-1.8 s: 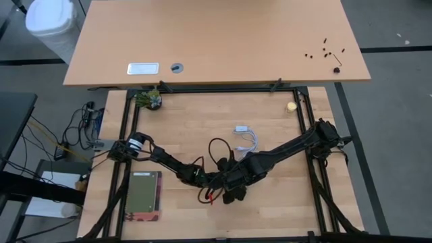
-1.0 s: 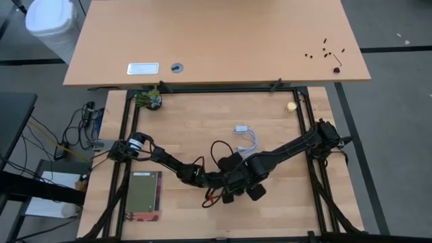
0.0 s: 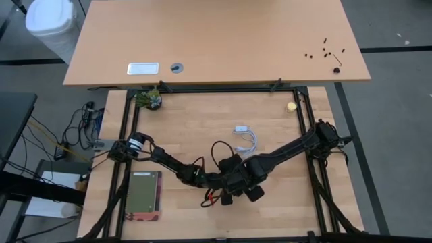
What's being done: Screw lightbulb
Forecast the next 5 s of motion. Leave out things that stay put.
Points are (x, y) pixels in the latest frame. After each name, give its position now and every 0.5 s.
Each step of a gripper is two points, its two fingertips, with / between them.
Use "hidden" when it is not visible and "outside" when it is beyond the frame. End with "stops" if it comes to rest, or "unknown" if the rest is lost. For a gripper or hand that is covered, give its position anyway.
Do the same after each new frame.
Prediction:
robot's right gripper: (244, 187)/(236, 176) (237, 183)/(239, 170) (236, 178)/(244, 168) (242, 188)/(242, 169) (245, 187)/(233, 173) (245, 188)/(233, 174) (244, 187)/(239, 175) (240, 186)/(242, 172) (236, 184)/(241, 169) (233, 182)/(238, 165) (243, 181)/(245, 162)

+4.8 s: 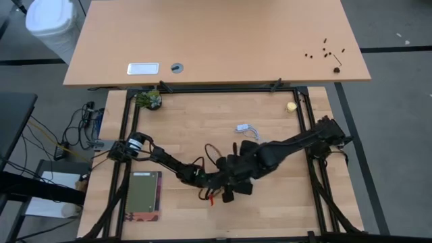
robot's right gripper: (237, 179)/(240, 161) (253, 180)/(256, 161) (256, 185)/(261, 169) (252, 186)/(257, 172) (251, 187)/(255, 173) (250, 181)/(255, 167) (249, 181)/(252, 167) (247, 177)/(250, 164) (246, 179)/(249, 165) (246, 183)/(248, 170) (248, 182)/(251, 170)

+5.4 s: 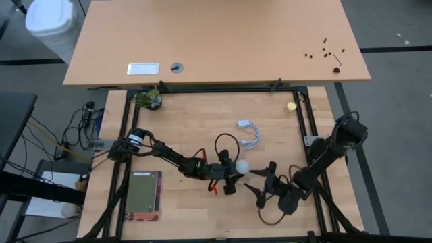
white light bulb: (242, 167) (242, 167) (242, 167) (242, 167) (242, 167) (243, 171) (243, 175) stops
robot's left gripper: (242, 166)/(244, 175) (242, 166)/(244, 175) (242, 167)/(244, 175) (242, 167)/(244, 175) (242, 167)/(244, 176) (242, 167)/(244, 176) (242, 171)/(243, 180) (243, 175)/(243, 184) (242, 175)/(243, 184) (241, 172)/(241, 183) (236, 170)/(236, 183)
robot's right gripper: (245, 183)/(249, 170) (243, 177)/(251, 166) (235, 172)/(243, 161) (236, 171)/(243, 160) (235, 170)/(242, 160) (235, 169)/(241, 160) (236, 176)/(240, 167) (240, 184)/(240, 173) (242, 185)/(242, 171) (246, 183)/(246, 168) (251, 185)/(250, 170)

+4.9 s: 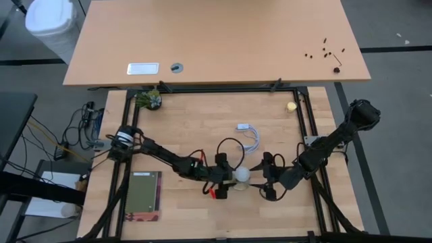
robot's right gripper: (250, 184)/(250, 170) (253, 182)/(254, 167) (253, 185)/(252, 169) (250, 186)/(247, 167) (243, 183)/(242, 165) (240, 183)/(238, 164) (241, 184)/(239, 165) (241, 184)/(239, 166) (240, 185)/(239, 166) stops

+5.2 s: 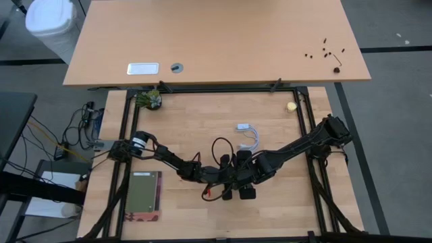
robot's right gripper: (239, 187)/(238, 170) (242, 184)/(239, 172) (248, 182)/(239, 172) (248, 174)/(236, 171) (247, 176)/(234, 169) (247, 186)/(237, 169) (237, 182)/(245, 166) (235, 180)/(248, 169) (236, 179)/(248, 168) (237, 178)/(246, 169) (239, 182)/(244, 170)

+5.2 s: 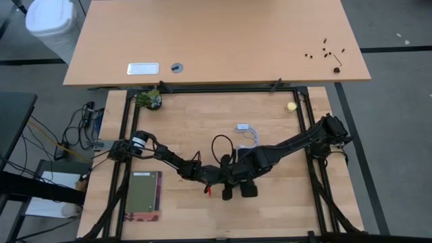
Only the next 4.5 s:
robot's right gripper: (242, 183)/(242, 170) (248, 181)/(237, 172) (245, 189)/(239, 172) (237, 181)/(248, 169) (237, 183)/(251, 173) (239, 182)/(248, 174) (243, 186)/(242, 172) (249, 180)/(237, 174) (250, 184)/(237, 176) (242, 184)/(242, 166)

